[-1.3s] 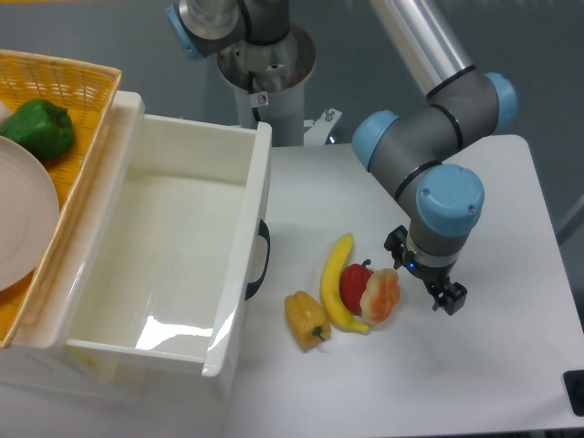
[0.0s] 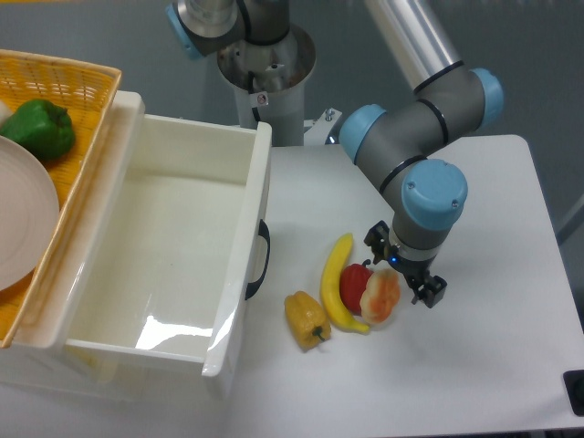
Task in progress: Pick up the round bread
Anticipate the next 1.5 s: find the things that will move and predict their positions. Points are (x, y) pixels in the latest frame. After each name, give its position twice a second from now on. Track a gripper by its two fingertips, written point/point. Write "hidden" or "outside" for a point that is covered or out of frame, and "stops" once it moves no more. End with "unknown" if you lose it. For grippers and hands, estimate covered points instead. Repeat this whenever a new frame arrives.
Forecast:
gripper: (418, 296)/(383, 259) (398, 303)/(360, 271) (394, 301)/(363, 275) (381, 293)/(376, 289)

